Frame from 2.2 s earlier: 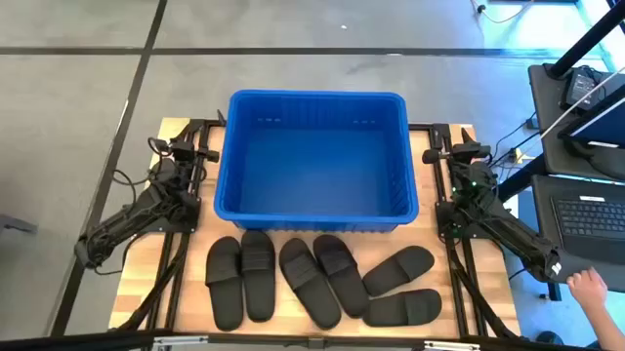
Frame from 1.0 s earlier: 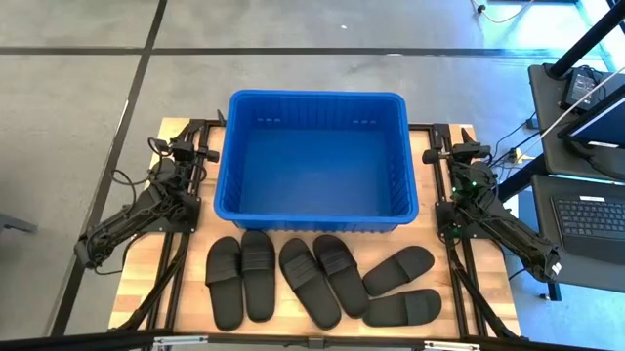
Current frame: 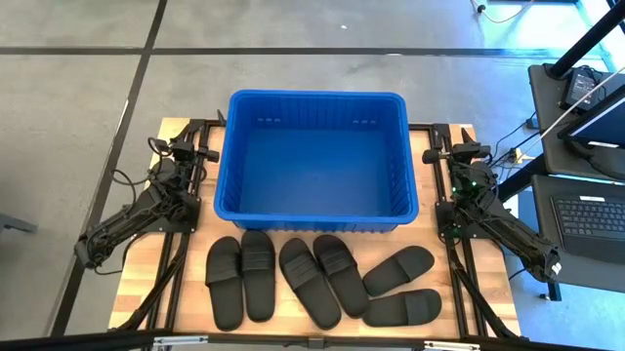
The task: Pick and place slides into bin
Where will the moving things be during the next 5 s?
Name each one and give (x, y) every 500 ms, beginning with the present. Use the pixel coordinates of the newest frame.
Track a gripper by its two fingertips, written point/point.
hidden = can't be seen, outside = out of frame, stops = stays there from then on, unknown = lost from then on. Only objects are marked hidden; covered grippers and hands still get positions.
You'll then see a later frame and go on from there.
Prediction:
right gripper: (436, 129)/(463, 128) (436, 129)/(463, 128) (436, 129)/(463, 128) (436, 129)/(463, 127) (435, 129)/(461, 126) (437, 126)/(458, 117) (420, 103)/(436, 84) (375, 95)/(388, 74) (348, 127)/(357, 109) (358, 196)/(360, 179) (368, 265)/(362, 249)

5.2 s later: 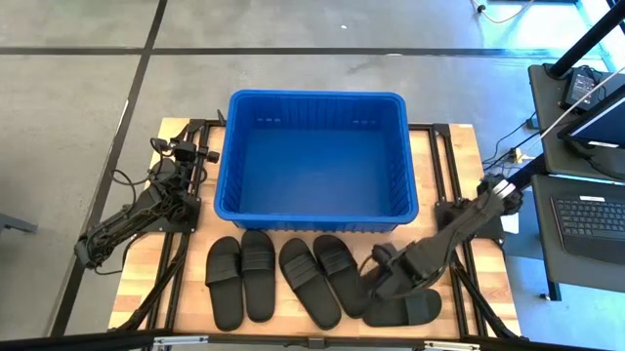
black slide sandal: (402, 308) (402, 308) (402, 308) (402, 308) (402, 308) (402, 308) (401, 310) (396, 316) (395, 319) (357, 303) (327, 220)
right gripper: (372, 292)/(363, 277) (386, 313)/(379, 292) (397, 316)/(390, 294) (401, 316)/(394, 293) (402, 317)/(397, 294) (402, 317)/(397, 296) (401, 316)/(397, 299) (399, 322)/(393, 307) (400, 324)/(393, 310) (368, 308)/(358, 293) (334, 225)/(330, 210)

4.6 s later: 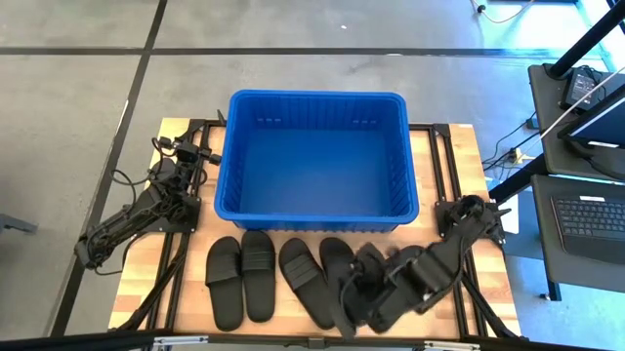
black slide sandal: (348, 298) (321, 200) (348, 143) (362, 152) (368, 148) (372, 147) (372, 148) (372, 155) stops
right gripper: (359, 303)/(350, 289) (328, 206)/(325, 190) (348, 151)/(348, 137) (360, 156)/(360, 142) (366, 151)/(367, 137) (370, 149)/(371, 136) (370, 149)/(371, 136) (369, 153)/(371, 135) (369, 155)/(371, 133) (368, 156)/(370, 134) (361, 158)/(362, 135)

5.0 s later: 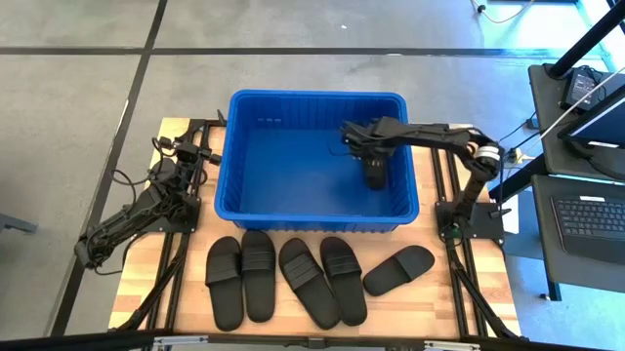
black slide sandal: (398, 270) (398, 270) (398, 270) (398, 270) (398, 270) (398, 270) (398, 270) (398, 272) (394, 284) (359, 276) (329, 175)
right gripper: (361, 158)/(362, 135) (347, 187)/(353, 164) (337, 223)/(344, 202) (373, 282)/(362, 262) (392, 282)/(380, 262) (400, 279)/(388, 260) (402, 277)/(392, 260) (401, 278)/(393, 264) (397, 289)/(390, 275) (366, 280)/(356, 267) (336, 182)/(331, 168)

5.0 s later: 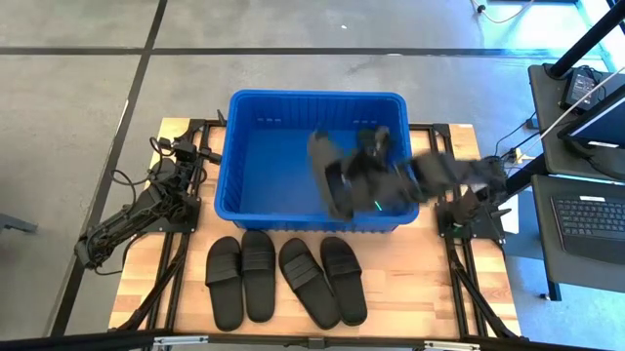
black slide sandal: (329, 175) (336, 131) (339, 127) (340, 132) (342, 149) (347, 155) stops
right gripper: (336, 182)/(331, 168) (337, 136)/(338, 122) (337, 131)/(340, 117) (338, 136)/(341, 123) (341, 151)/(343, 137) (345, 157)/(347, 143) (345, 156)/(347, 142) (346, 152)/(348, 138) stops

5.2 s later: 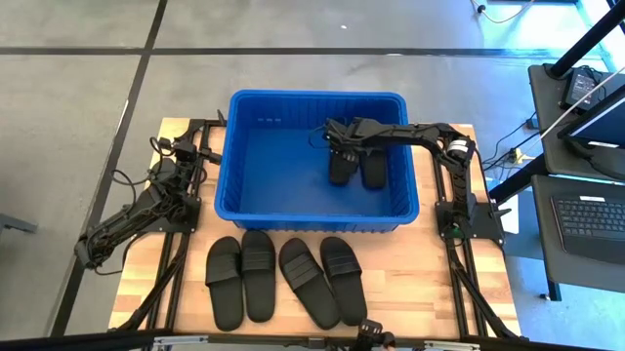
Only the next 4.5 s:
left gripper: (192, 124)/(208, 127) (192, 124)/(208, 127) (192, 124)/(208, 127) (192, 124)/(208, 127) (192, 124)/(208, 127) (192, 124)/(208, 127) (192, 124)/(208, 127) (192, 124)/(208, 127) (189, 124)/(206, 126) (172, 119)/(188, 119)
right gripper: (345, 155)/(349, 134) (342, 150)/(346, 129) (338, 144)/(343, 126) (332, 148)/(337, 135) (330, 159)/(335, 145) (328, 145)/(334, 130) (327, 130)/(333, 115) (325, 116)/(332, 100) (356, 137)/(363, 121) (392, 149)/(403, 134)

